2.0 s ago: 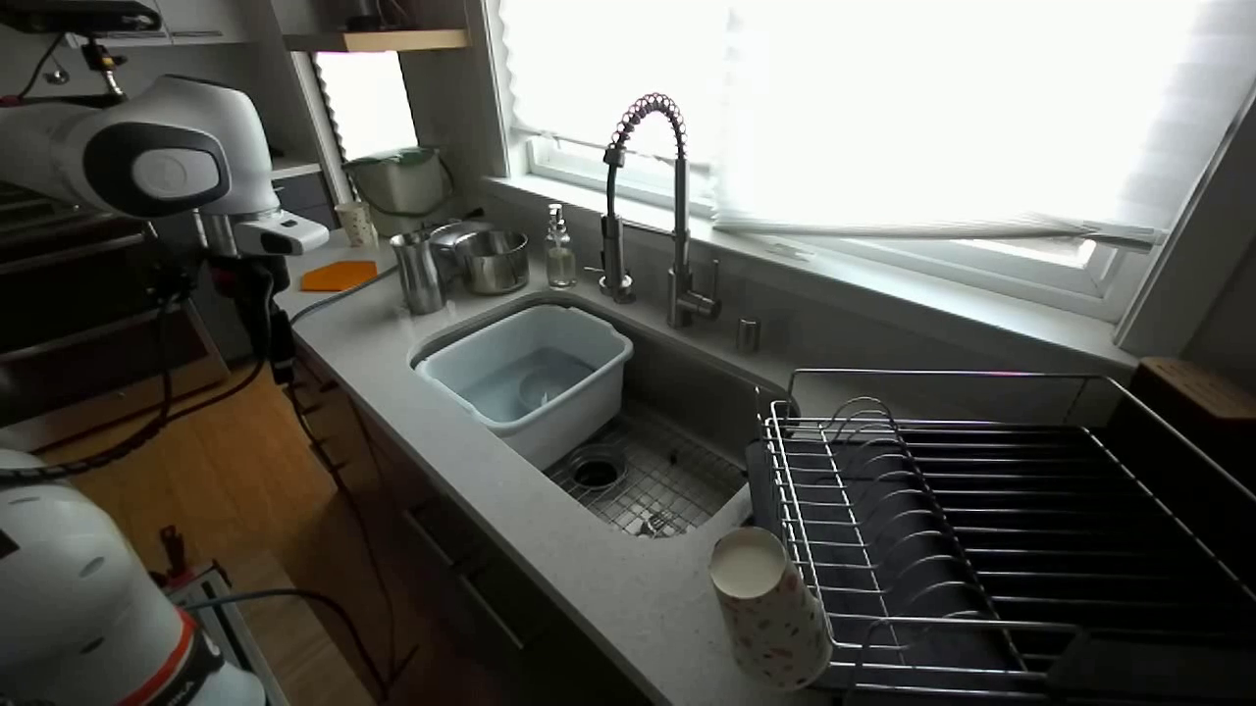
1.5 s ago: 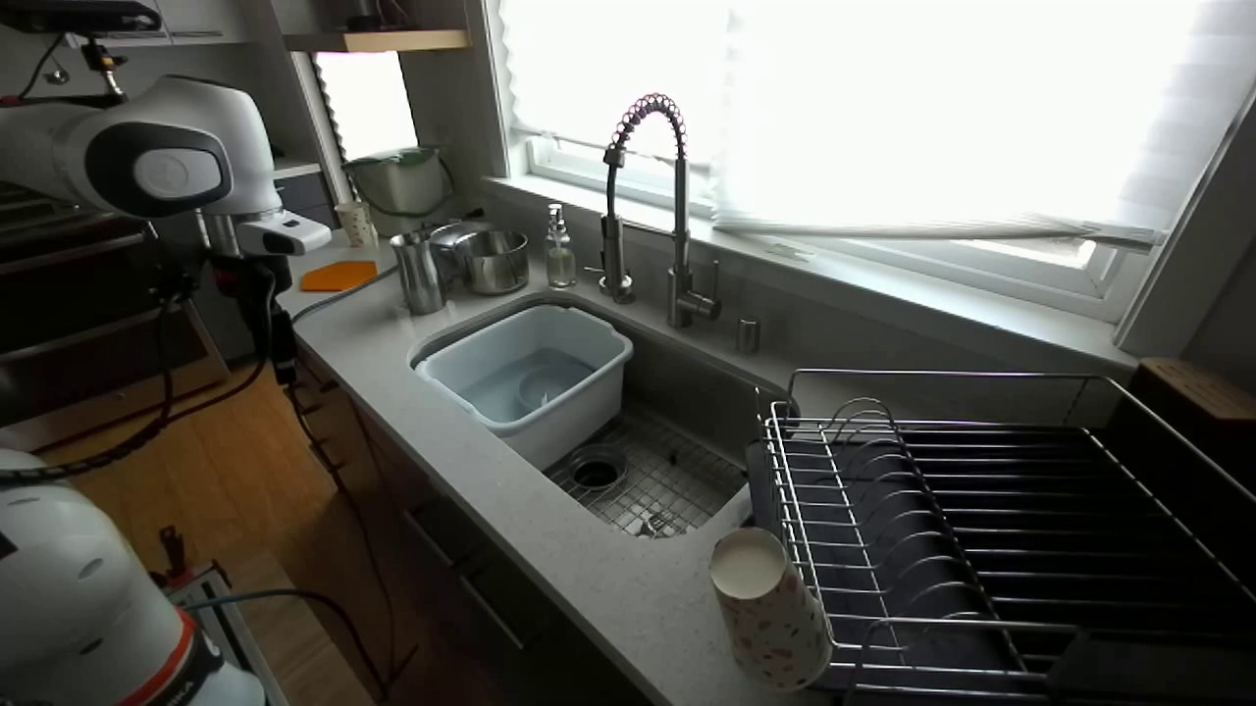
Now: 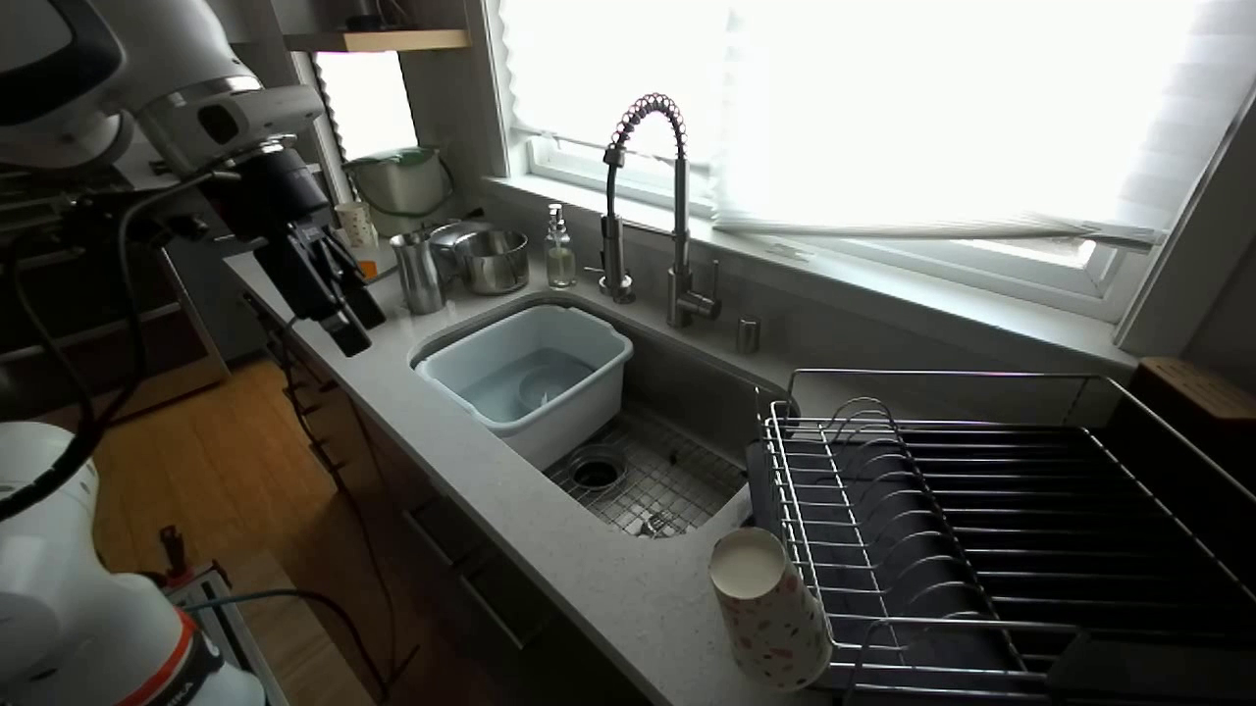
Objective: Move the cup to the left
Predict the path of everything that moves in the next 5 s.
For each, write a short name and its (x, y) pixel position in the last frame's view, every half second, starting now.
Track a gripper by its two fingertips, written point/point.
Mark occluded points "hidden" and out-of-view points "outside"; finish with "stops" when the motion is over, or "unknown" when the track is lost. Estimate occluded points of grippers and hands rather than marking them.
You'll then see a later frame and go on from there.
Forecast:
gripper: (368, 351)/(382, 328) (444, 354)/(457, 334) (600, 465)/(596, 413) (677, 569)/(668, 489) (696, 587)/(686, 502) (693, 605)/(685, 512) (717, 618)/(702, 525) (739, 620)/(719, 528) (751, 615)/(730, 526) (760, 609)/(743, 545) (777, 588)/(758, 526)

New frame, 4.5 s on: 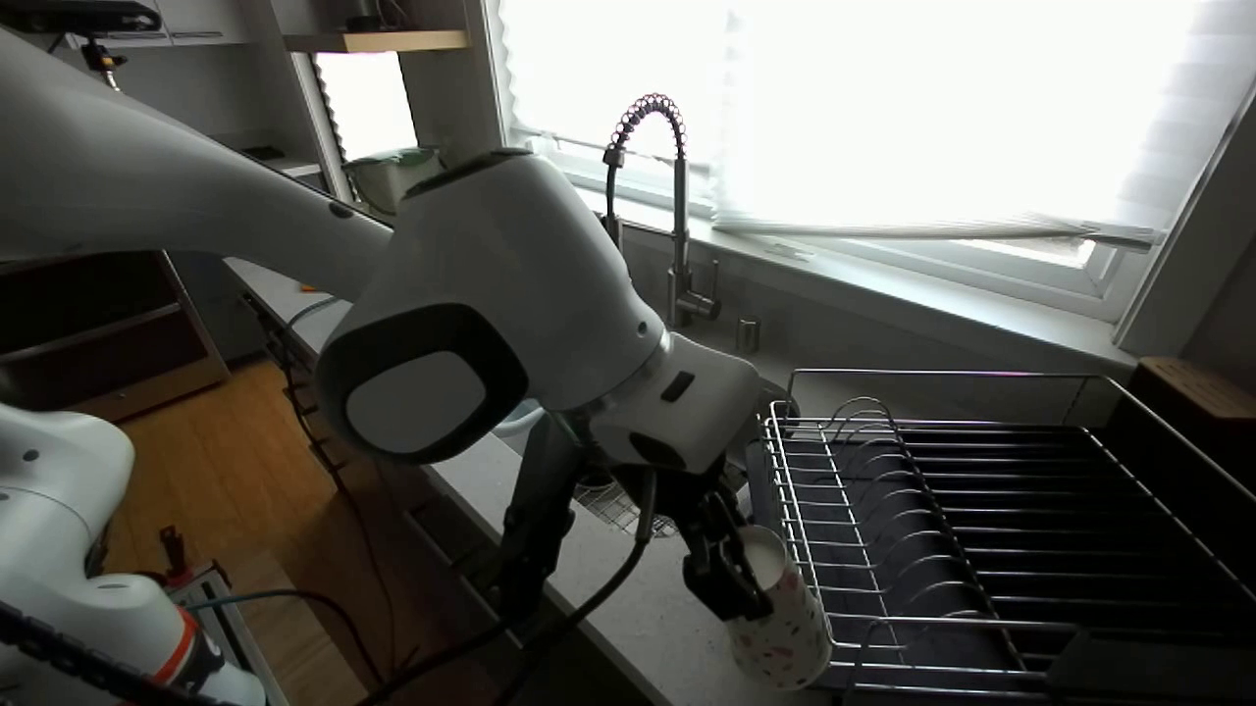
patterned paper cup: (769, 610) (771, 596) (769, 557) (756, 472) (744, 388) (735, 390) (726, 406) (734, 421) (734, 425) (735, 438) (742, 461)
gripper: (760, 609)/(743, 545) (775, 591)/(756, 529) (798, 543)/(774, 484) (802, 426)/(772, 385) (765, 345)/(736, 319) (742, 381)/(714, 354) (747, 383)/(717, 354) (756, 402)/(724, 371) (755, 405)/(723, 374) (754, 422)/(722, 390) (752, 436)/(719, 402)

